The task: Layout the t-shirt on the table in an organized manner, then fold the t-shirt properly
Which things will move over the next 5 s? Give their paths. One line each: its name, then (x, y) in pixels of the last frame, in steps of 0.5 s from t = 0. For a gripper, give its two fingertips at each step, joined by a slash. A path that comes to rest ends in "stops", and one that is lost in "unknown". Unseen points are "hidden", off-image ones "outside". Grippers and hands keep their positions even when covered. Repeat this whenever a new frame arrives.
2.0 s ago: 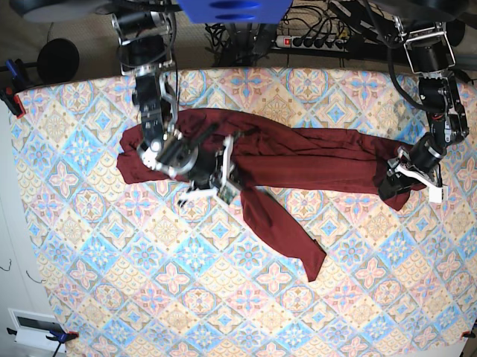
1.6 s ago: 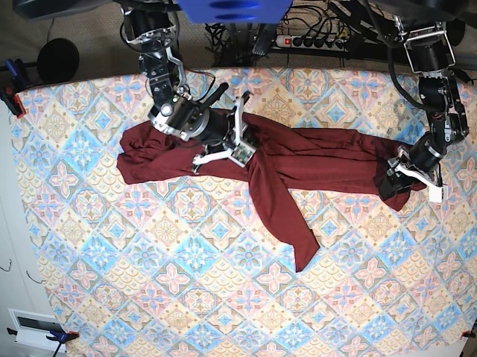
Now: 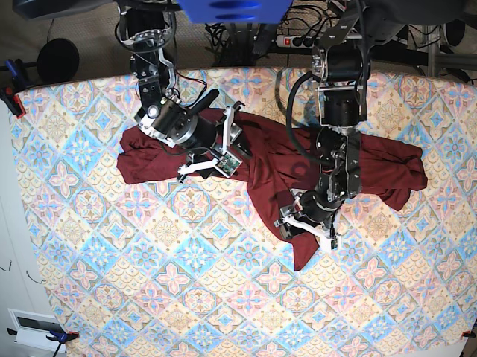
maroon t-shirt: (268, 163) (268, 163) (268, 163) (271, 161) (273, 156) (269, 154) stops
robot's left gripper: (301, 224)/(284, 230) (301, 225)/(285, 234) (286, 226)/(286, 226) (314, 238)/(314, 238) (370, 219)/(369, 219) (397, 196)/(397, 196) (407, 158)/(393, 162) (438, 169)/(417, 174) (455, 172)/(436, 177) (432, 165)/(411, 168) (411, 159)/(391, 162)
robot's right gripper: (243, 151)/(231, 165) (231, 149)/(219, 163) (219, 161)/(206, 173) (216, 162)/(203, 174) (216, 161)/(204, 173) (217, 160)/(204, 172) stops

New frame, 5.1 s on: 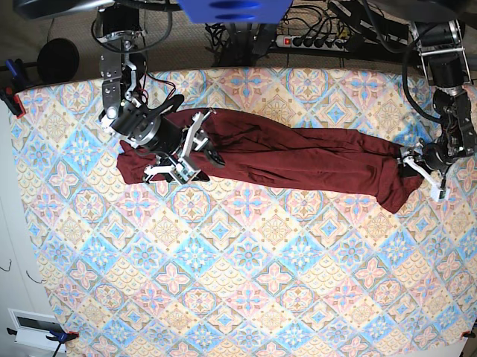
maroon t-shirt: (267, 153) (265, 153) (277, 152) (287, 151) (273, 150) (265, 149) (262, 149) stops
robot's left gripper: (403, 160)/(382, 161) (389, 162)/(386, 162) (428, 157)/(426, 158) (406, 164)/(404, 164) (345, 162)/(343, 161) (315, 150)/(313, 149) (320, 152)/(304, 143) (379, 123)/(362, 115) (401, 113)/(383, 105) (394, 102)/(377, 94) (372, 99)/(365, 95)
robot's right gripper: (218, 158)/(205, 170) (217, 158)/(205, 170) (218, 157)/(205, 169) (216, 158)/(204, 170) (211, 156)/(197, 168) (206, 154)/(192, 165) (198, 153)/(185, 164) stops

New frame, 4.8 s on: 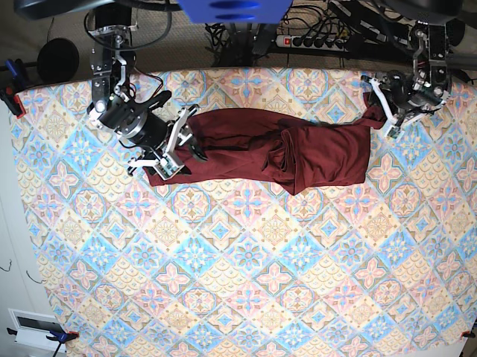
robot's left gripper: (385, 99)/(368, 91) (346, 97)/(344, 96) (306, 135)/(305, 134) (271, 137)/(270, 137) (264, 138)/(249, 130) (308, 161)/(292, 156) (337, 167)/(320, 162) stops
robot's right gripper: (201, 153)/(188, 164) (200, 148)/(187, 159) (190, 155)/(177, 165) (177, 159)/(163, 169) (177, 159)/(163, 169) (177, 159)/(164, 168) (147, 160)/(130, 167) (149, 150)/(133, 155) (165, 152)/(150, 156) (190, 150)/(176, 153) (192, 148)/(190, 149)

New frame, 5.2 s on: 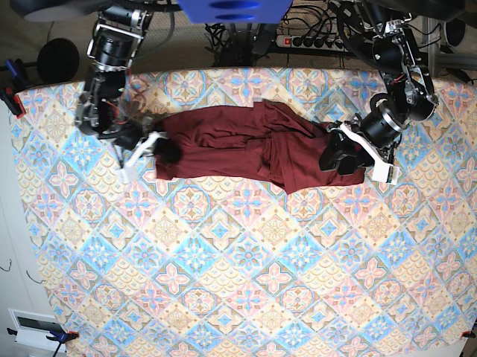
maroon t-shirt: (261, 147) (241, 150) (234, 156) (228, 161) (240, 159) (245, 158) stops
robot's left gripper: (337, 165)/(321, 160) (335, 163)/(320, 160) (313, 161)/(299, 160) (296, 157)/(281, 154) (294, 157)/(279, 154) (310, 154)/(296, 151) (314, 152)/(299, 149) (300, 153)/(285, 148) (263, 145)/(241, 132) (242, 158)/(220, 146) (266, 142)/(264, 142)
robot's right gripper: (177, 148)/(175, 149) (122, 177)/(120, 177) (144, 203)/(141, 204) (215, 197)/(212, 200) (268, 176)/(266, 179) (273, 161)/(267, 171) (254, 189)/(243, 205) (214, 184)/(201, 196) (214, 182)/(202, 194) (205, 186)/(194, 195) (203, 185)/(193, 194)

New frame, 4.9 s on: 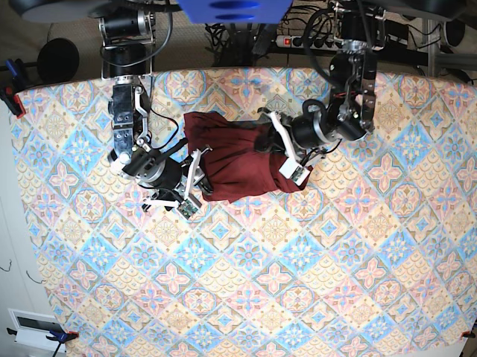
maroon t-shirt: (242, 158) (268, 155) (267, 155) (265, 155) (263, 154) (261, 154) (257, 155) (251, 157) (233, 171) (229, 178) (229, 178)
robot's left gripper: (258, 142)/(257, 141) (309, 145)/(308, 144) (313, 141)/(301, 137) (321, 135)/(309, 129) (295, 122)/(295, 122) (292, 121)/(291, 121) (288, 127)/(288, 127) (285, 157)/(284, 157) (252, 191)/(252, 190) (261, 225)/(261, 225) (318, 202)/(318, 202)
robot's right gripper: (204, 186)/(193, 195) (211, 183)/(200, 192) (230, 179)/(221, 190) (253, 186)/(244, 199) (246, 191)/(243, 195) (233, 200)/(230, 204) (220, 195)/(217, 198) (202, 174)/(200, 178) (171, 169)/(168, 172) (215, 169)/(215, 169) (259, 170)/(259, 171)

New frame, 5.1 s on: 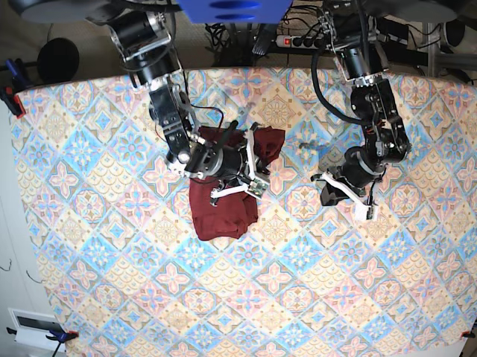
maroon t-shirt: (229, 178) (226, 178) (177, 179) (148, 180) (148, 177) stops
robot's left gripper: (319, 197)/(319, 197) (315, 193)/(315, 193) (315, 192)/(315, 192) (313, 189)/(312, 189) (312, 184)/(312, 184) (313, 178)/(312, 178) (314, 177)/(314, 177) (337, 145)/(337, 145) (381, 78)/(380, 78) (385, 22)/(385, 22) (347, 12)/(347, 12)
robot's right gripper: (257, 169)/(257, 169) (250, 157)/(250, 157) (184, 164)/(184, 164) (165, 166)/(164, 166) (170, 159)/(170, 159) (139, 144)/(139, 144) (179, 141)/(179, 141) (166, 114)/(166, 114) (127, 67)/(127, 67) outside outside

